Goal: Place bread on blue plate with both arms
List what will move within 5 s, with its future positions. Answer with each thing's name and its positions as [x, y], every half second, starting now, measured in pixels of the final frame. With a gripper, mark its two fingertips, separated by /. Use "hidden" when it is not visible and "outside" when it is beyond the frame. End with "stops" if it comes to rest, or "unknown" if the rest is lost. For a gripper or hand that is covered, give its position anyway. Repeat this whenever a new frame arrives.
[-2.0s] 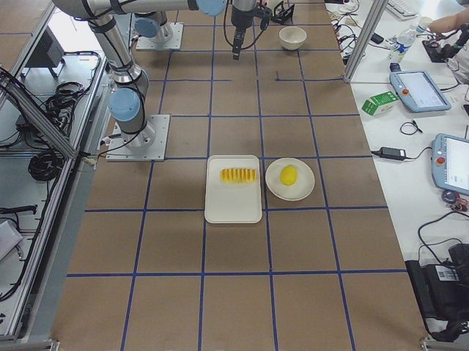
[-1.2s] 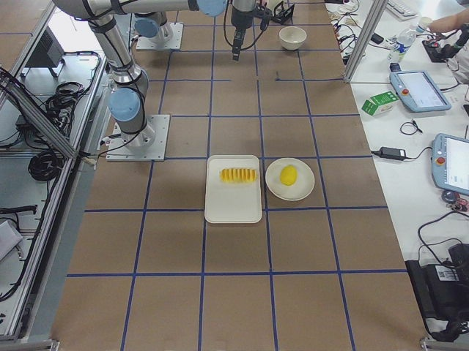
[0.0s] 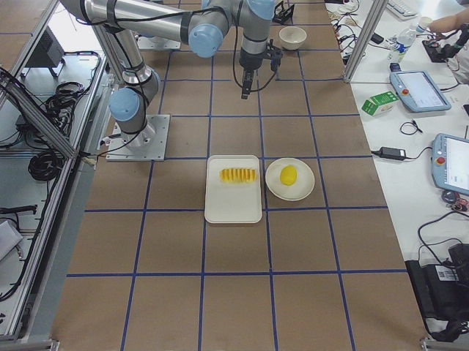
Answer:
ridged yellow bread: [238, 175] [238, 175] [238, 175] [238, 175] [238, 175] [238, 174] [240, 170] [242, 166] [248, 147] [260, 109] [261, 90]
blue plate: hidden [248, 1] [248, 1] [248, 1] [248, 1] [248, 1] hidden hidden hidden [243, 6] [249, 25]
robot's left gripper: outside outside outside outside outside outside outside outside outside outside [245, 16]/[245, 16]
robot's right gripper: [246, 80]/[244, 97] [244, 118]/[244, 136] [242, 143]/[242, 161] [243, 161]/[242, 180] [242, 167]/[240, 185] [241, 168]/[239, 185] [240, 175]/[239, 181] [241, 171]/[241, 175] [250, 152]/[249, 155] [264, 108]/[263, 111] [267, 77]/[266, 79]

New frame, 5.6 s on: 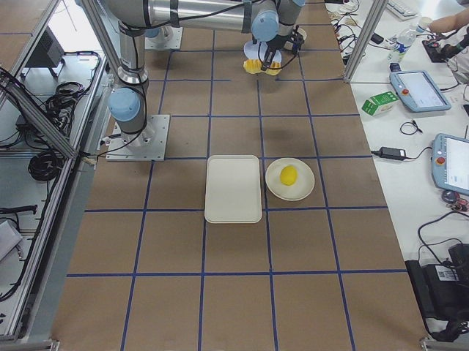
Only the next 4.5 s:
ridged yellow bread: [262, 67] [260, 59] [260, 60] [260, 61] [259, 64] [258, 69] [257, 72] stops
blue plate: [257, 50] [262, 70] [261, 72] stops
robot's left gripper: [256, 47]/[256, 47] [255, 58]/[255, 58] [254, 60]/[255, 61] [257, 41]/[263, 46] outside/[259, 7] outside outside outside stops
robot's right gripper: [263, 66]/[263, 68] [261, 61]/[261, 62] [260, 59]/[259, 61] [260, 62]/[260, 64] [260, 66]/[260, 68] [258, 71]/[257, 73] [259, 64]/[258, 74] [262, 58]/[260, 70] [258, 49]/[255, 63] [247, 42]/[244, 56]

